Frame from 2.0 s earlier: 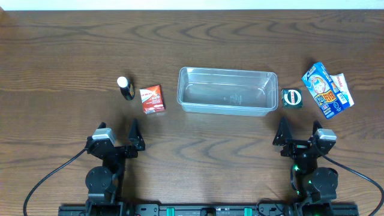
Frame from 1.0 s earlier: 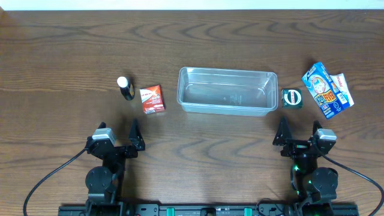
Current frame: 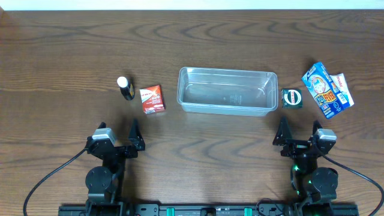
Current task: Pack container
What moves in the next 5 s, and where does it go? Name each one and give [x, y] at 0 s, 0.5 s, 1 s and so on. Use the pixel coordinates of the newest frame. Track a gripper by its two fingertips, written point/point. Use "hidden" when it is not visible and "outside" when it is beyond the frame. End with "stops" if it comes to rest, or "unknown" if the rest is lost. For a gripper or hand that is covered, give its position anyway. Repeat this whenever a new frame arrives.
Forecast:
robot's right gripper: [284, 118]/[314, 121] [284, 118]/[314, 121] [279, 117]/[310, 116] [299, 83]/[340, 82] [310, 67]/[352, 65] [338, 76]/[380, 75] [325, 78]/[356, 74] [317, 81]/[337, 76] [316, 84]/[335, 79] [321, 87]/[339, 84] [321, 86]/[336, 83]

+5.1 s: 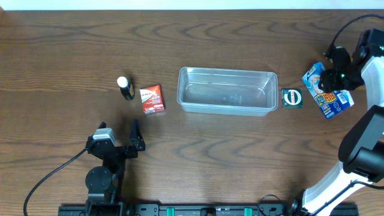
blue printed box: [325, 90] [325, 90] [325, 90] [324, 84] [303, 66] [256, 45] [241, 58] [243, 72] [243, 78] [243, 79] [244, 81]
clear plastic container: [227, 91] [227, 91] [227, 91] [227, 91] [227, 91] [227, 91] [228, 90] [228, 85] stops
robot's right gripper: [320, 86]/[335, 84] [320, 89]/[331, 87] [323, 87]/[329, 86] [326, 82]/[329, 81] [317, 54]/[319, 53] [255, 32]/[258, 29] [240, 61]/[241, 58] [242, 73]/[243, 70] [242, 76]/[243, 73] [242, 78]/[243, 75] [243, 79]/[243, 76]

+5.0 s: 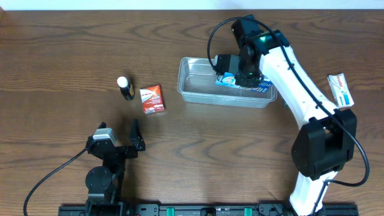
blue printed box: [244, 81] [247, 80] [245, 79] [245, 80] [245, 81] [244, 83] [243, 86] [242, 88] stops
robot's right gripper: [243, 79]/[243, 76] [245, 77]/[246, 74] [245, 78]/[246, 74] [248, 80]/[249, 77] [248, 81]/[250, 70] [242, 82]/[244, 73] [243, 93]/[245, 86] [240, 97]/[244, 90] [239, 98]/[243, 89] [231, 83]/[231, 83] [230, 83]/[230, 83]

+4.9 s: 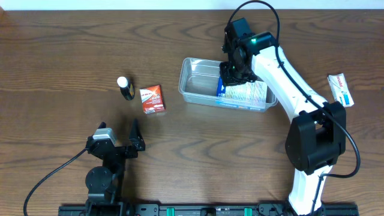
robot's right gripper: [230, 82]/[230, 82] [255, 88]/[255, 88] [267, 108]/[267, 108] [267, 113]/[267, 113] [272, 114]/[272, 114] [272, 113]/[272, 113] [272, 111]/[272, 111] [271, 112]/[271, 112] [272, 108]/[272, 108] [265, 108]/[265, 108] [297, 104]/[298, 104]

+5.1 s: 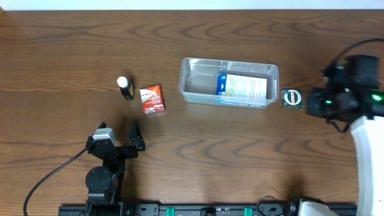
robot's right gripper: [309, 103]/[311, 104] [308, 101]/[328, 109] [300, 101]/[320, 106] [297, 101]/[319, 104] [298, 101]/[322, 104] [331, 85]/[360, 93] [336, 93]/[364, 101] [333, 93]/[361, 97] [329, 96]/[349, 100] [325, 94]/[349, 98] [330, 91]/[352, 96]

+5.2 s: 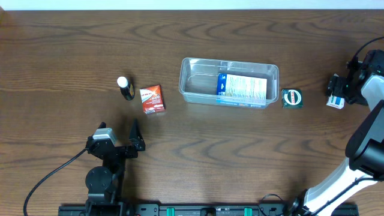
white Panadol box: [338, 92] [338, 92] [340, 92] [337, 83] [326, 60] [316, 37] [263, 54] [247, 90] stops
robot's right gripper: [329, 90]/[355, 97] [326, 86]/[349, 95] [329, 90]/[350, 99] [334, 92]/[347, 97] [335, 92]/[345, 96] [317, 39]/[331, 39] [252, 67]/[261, 56] [251, 77]/[257, 64] [250, 75]/[255, 66] [252, 70]/[252, 70] [250, 74]/[250, 74]

